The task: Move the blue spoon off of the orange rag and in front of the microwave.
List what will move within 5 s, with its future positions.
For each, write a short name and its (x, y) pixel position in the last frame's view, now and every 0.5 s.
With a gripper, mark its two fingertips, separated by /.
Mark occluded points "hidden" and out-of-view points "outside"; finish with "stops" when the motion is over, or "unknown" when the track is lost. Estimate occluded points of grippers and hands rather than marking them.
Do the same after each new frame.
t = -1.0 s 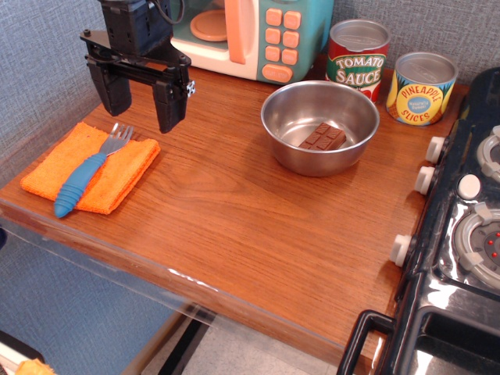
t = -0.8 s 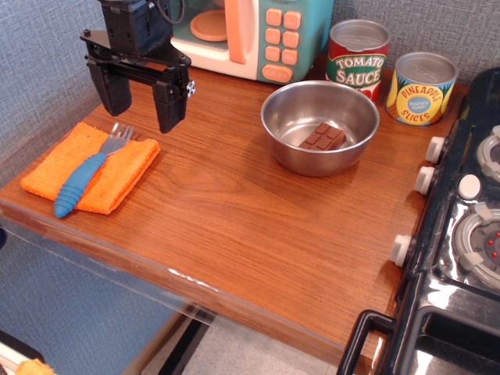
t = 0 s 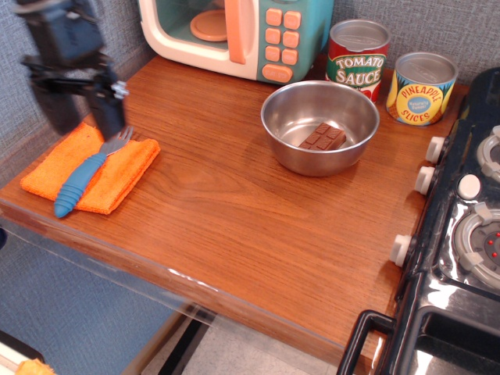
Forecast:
black robot gripper: (66, 132)/(112, 142) (32, 149)/(77, 158) (23, 159)/(67, 166) (28, 163)/(73, 171) (38, 171)/(84, 180) (49, 179)/(94, 189) (52, 182)/(98, 193) (55, 175)/(101, 185) (52, 171)/(98, 182) (55, 173)/(101, 185) (59, 176)/(97, 186)

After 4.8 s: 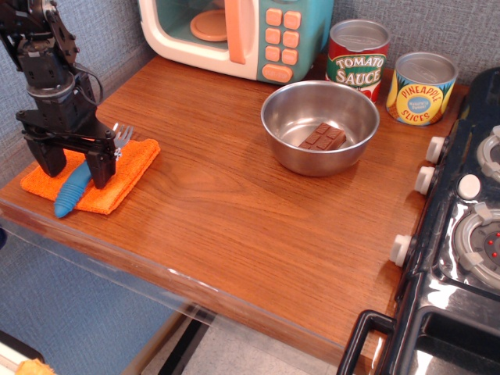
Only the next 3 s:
blue-handled fork: (89, 169) (87, 167) (85, 151) (136, 131) (187, 112) (208, 104) (208, 104)
black robot gripper: (55, 175)/(101, 187) (64, 176)/(90, 184) (63, 159)/(87, 166) (116, 140)/(138, 147) (169, 121)/(190, 128) (187, 109)/(215, 118) (180, 102)/(223, 114)

